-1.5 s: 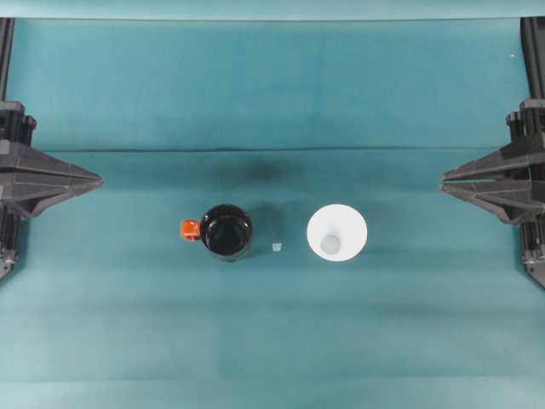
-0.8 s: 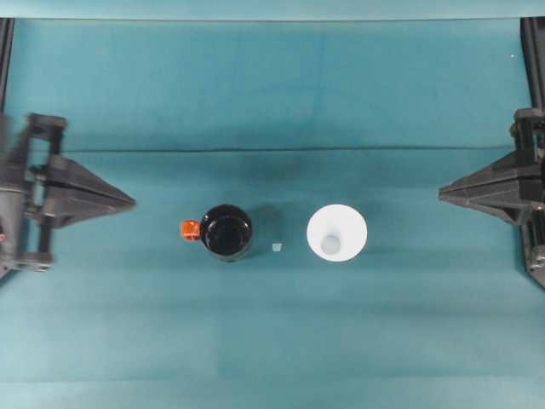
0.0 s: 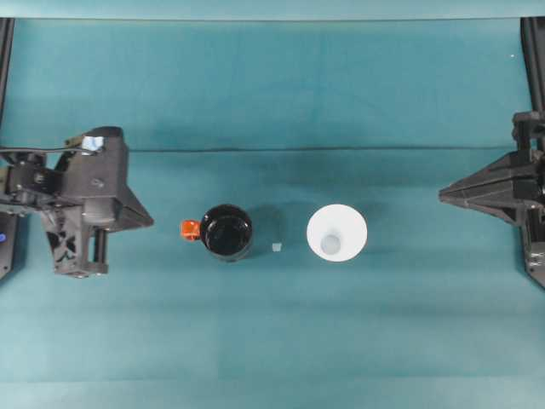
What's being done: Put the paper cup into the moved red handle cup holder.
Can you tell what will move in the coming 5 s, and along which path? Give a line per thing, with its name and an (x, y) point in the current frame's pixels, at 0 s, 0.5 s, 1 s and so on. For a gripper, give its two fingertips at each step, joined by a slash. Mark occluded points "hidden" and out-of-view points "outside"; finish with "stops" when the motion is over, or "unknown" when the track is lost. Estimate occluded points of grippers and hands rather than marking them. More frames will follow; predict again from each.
black cup holder with red handle: (223, 232) (223, 232) (223, 232) (223, 232) (223, 232) (223, 232) (223, 232) (224, 231) (231, 223) (249, 215) (262, 227)
robot's left gripper: (154, 222)/(154, 224) (158, 195)/(157, 249) (164, 196)/(164, 252) (185, 203)/(188, 255) (202, 202)/(206, 254) (198, 203)/(201, 254) (202, 204)/(200, 256) (203, 222)/(202, 237) (208, 217)/(207, 232) (218, 210)/(216, 226) (236, 219)/(235, 234)

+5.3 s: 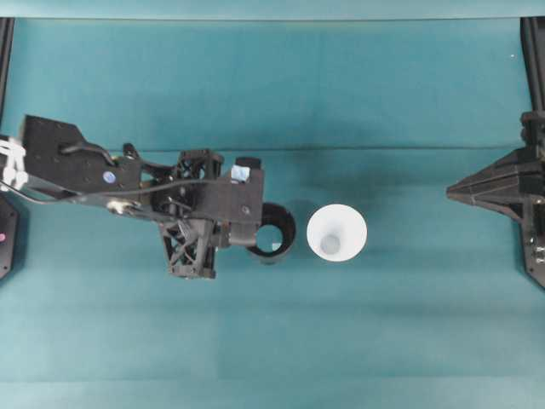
robot's left gripper: (242, 224)/(240, 239) (245, 229)/(244, 244) (248, 230)/(246, 245) (247, 225)/(246, 239) (250, 225)/(249, 239) (250, 217)/(248, 248) (252, 209)/(249, 258) (232, 189)/(224, 244) (204, 188)/(194, 245) (204, 189)/(193, 246) (195, 189)/(185, 246)
robot's right gripper: (451, 191)/(451, 191) (452, 191)/(452, 191) (453, 190)/(453, 190) (453, 190)/(453, 190) (453, 190)/(453, 190) (453, 190)/(453, 190) (455, 190)/(455, 190) (454, 192)/(454, 192) (422, 179)/(422, 178) (384, 203)/(398, 150) (355, 211)/(370, 159)

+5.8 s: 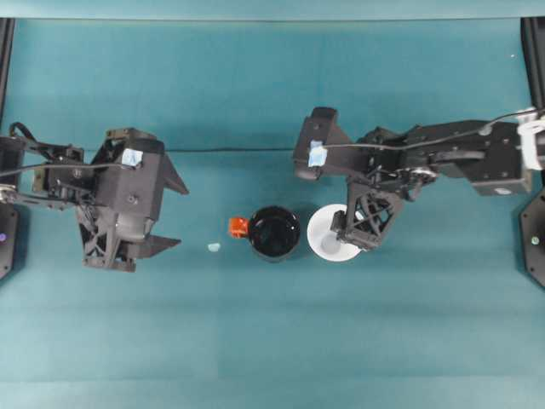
white paper cup: (336, 233) (336, 233) (342, 225) (348, 218) (329, 206) (295, 201) (279, 213) (274, 227) stops
robot's right gripper: (335, 229)/(349, 183) (339, 221)/(347, 194) (342, 214)/(343, 213) (351, 210)/(352, 209) (337, 177)/(337, 176) (295, 169)/(296, 168) (282, 188)/(282, 187) (277, 202)/(277, 202) (282, 206)/(283, 205) (279, 210)/(280, 206) (266, 239)/(281, 189)

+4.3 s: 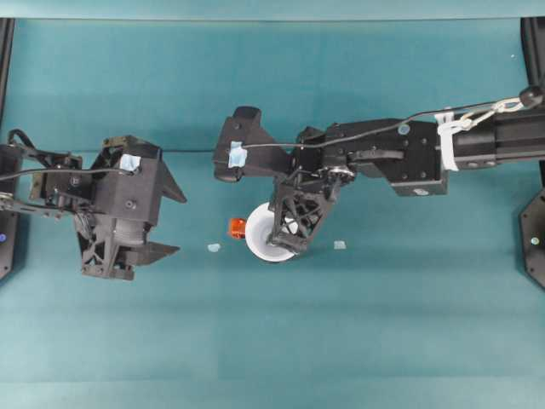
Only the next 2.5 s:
robot's right gripper: (279, 206)/(279, 205) (273, 228)/(282, 197) (262, 238)/(276, 188) (258, 226)/(271, 170) (276, 223)/(287, 162) (319, 220)/(326, 159)

